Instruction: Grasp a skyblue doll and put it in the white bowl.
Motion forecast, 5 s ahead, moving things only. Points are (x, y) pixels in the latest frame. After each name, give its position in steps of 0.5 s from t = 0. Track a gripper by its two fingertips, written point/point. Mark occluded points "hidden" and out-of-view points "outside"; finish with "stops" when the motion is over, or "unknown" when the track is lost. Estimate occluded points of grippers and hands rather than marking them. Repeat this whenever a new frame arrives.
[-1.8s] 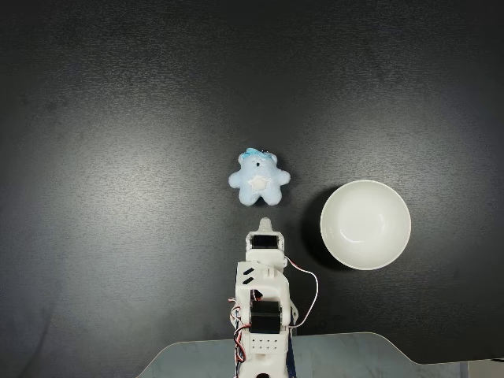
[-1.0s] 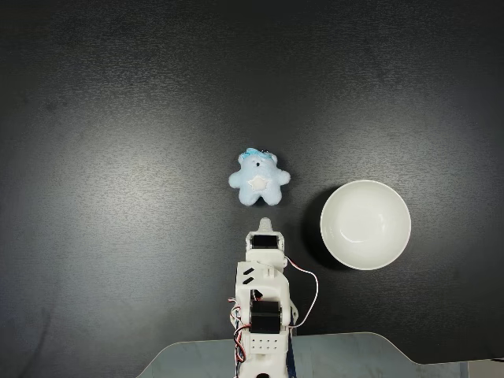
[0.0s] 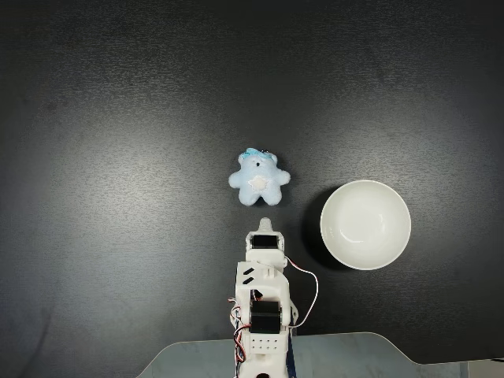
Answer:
white robot gripper: (265, 219)/(265, 223) (266, 211)/(266, 215) (266, 203)/(266, 208) (267, 195)/(267, 200) (267, 184)/(268, 189) (266, 174)/(268, 179) (266, 171)/(269, 175) (264, 179)/(271, 182) (257, 185)/(272, 188) (225, 178)/(270, 184) (220, 173)/(274, 182)

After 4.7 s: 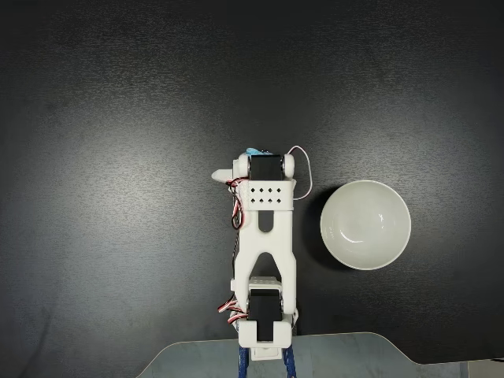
sky-blue plush doll: (259, 178) (259, 179) (259, 179) (259, 180) (262, 180) (267, 180) (262, 168) (294, 178) (382, 220) (391, 219) (374, 216)
white robot gripper: (213, 176)/(270, 183) (224, 172)/(277, 182) (236, 168)/(285, 182) (246, 166)/(289, 181) (250, 174)/(282, 182) (260, 180)/(278, 182) (254, 170)/(272, 176) (286, 178)/(299, 188) (374, 214)/(376, 229) (384, 212)/(385, 229) (368, 208)/(371, 226)

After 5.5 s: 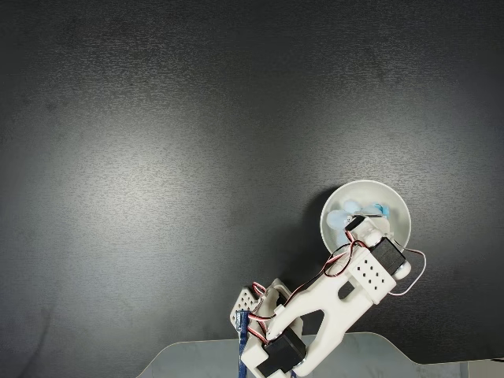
white robot gripper: (354, 212)/(361, 232) (352, 178)/(355, 196) (350, 144)/(350, 161) (347, 110)/(345, 126) (266, 148)/(274, 175) (257, 180)/(258, 191) (259, 213)/(259, 219) (259, 215)/(260, 221) stops

